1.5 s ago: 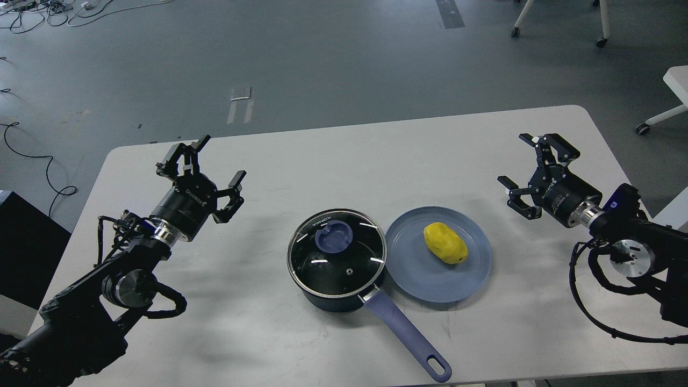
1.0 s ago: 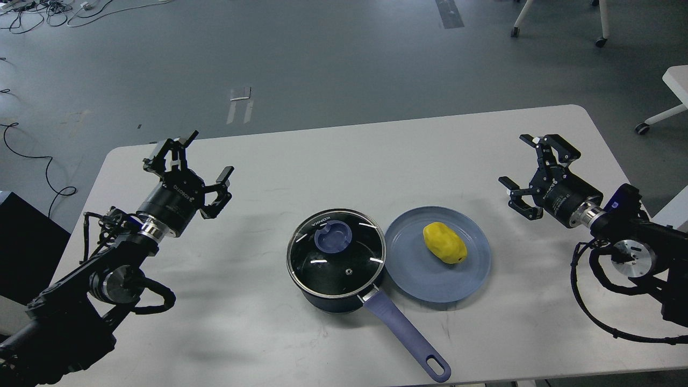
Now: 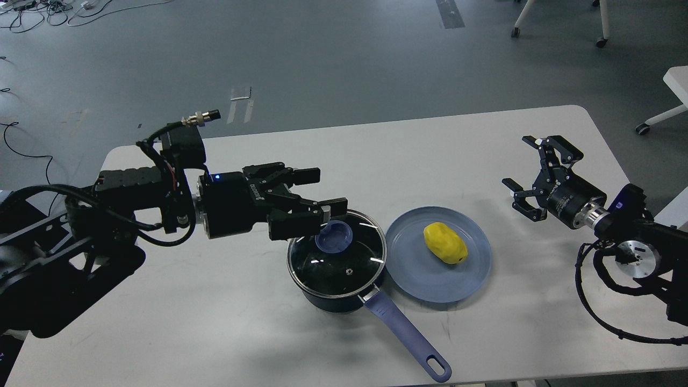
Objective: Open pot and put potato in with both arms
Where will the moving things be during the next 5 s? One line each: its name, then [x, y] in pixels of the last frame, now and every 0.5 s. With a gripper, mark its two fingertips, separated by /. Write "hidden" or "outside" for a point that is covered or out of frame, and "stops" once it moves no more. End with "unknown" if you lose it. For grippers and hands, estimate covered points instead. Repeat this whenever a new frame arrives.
glass lid with blue knob: [337, 254] [337, 254] [337, 254] [337, 254] [338, 239] [277, 241] [211, 244] [206, 254] [206, 260] stops
robot's left gripper: [350, 206]/[325, 177] [346, 238]/[323, 202] [350, 251]/[328, 216] [355, 256]/[339, 229] [354, 242]/[342, 222] [269, 209]/[255, 191] [221, 237]/[203, 224] [218, 249]/[196, 235] [215, 253]/[185, 235] [209, 130]/[196, 151] [204, 96]/[207, 131]
robot's right gripper: [528, 137]/[507, 176] [525, 138]/[505, 177] [527, 137]/[507, 176] [527, 137]/[507, 176] [527, 137]/[507, 176] [527, 136]/[507, 175] [527, 137]/[507, 176] [528, 137]/[507, 176] [528, 136]/[507, 175] [507, 114]/[512, 150] [465, 185]/[496, 173]

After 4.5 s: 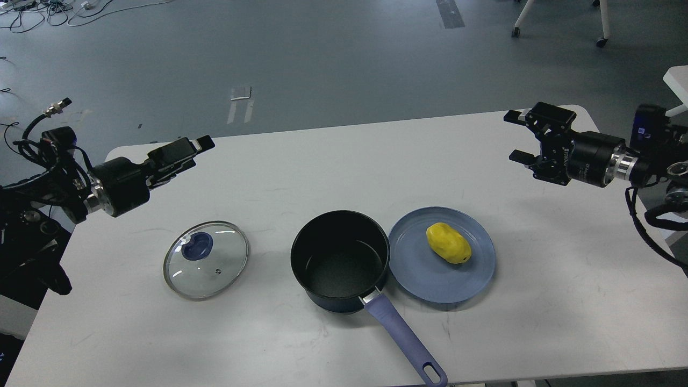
yellow potato: [449, 243] [449, 243] [449, 243] [449, 243] [449, 243] [413, 243] [374, 242] [347, 248] [356, 248] [336, 265] [324, 281]
robot's left gripper: [209, 126]/[197, 149] [204, 95]/[208, 130] [211, 92]/[215, 127] [217, 88]/[221, 124] [217, 88]/[222, 124] stops
robot's right gripper: [505, 114]/[511, 150] [466, 188]/[496, 175] [449, 233]/[475, 207] [444, 249]/[469, 223] [434, 255]/[458, 232] [437, 248]/[446, 239] [379, 219]/[390, 209] [338, 257]/[348, 245] [348, 255]/[362, 241] [343, 253]/[368, 231] [366, 170]/[398, 161]

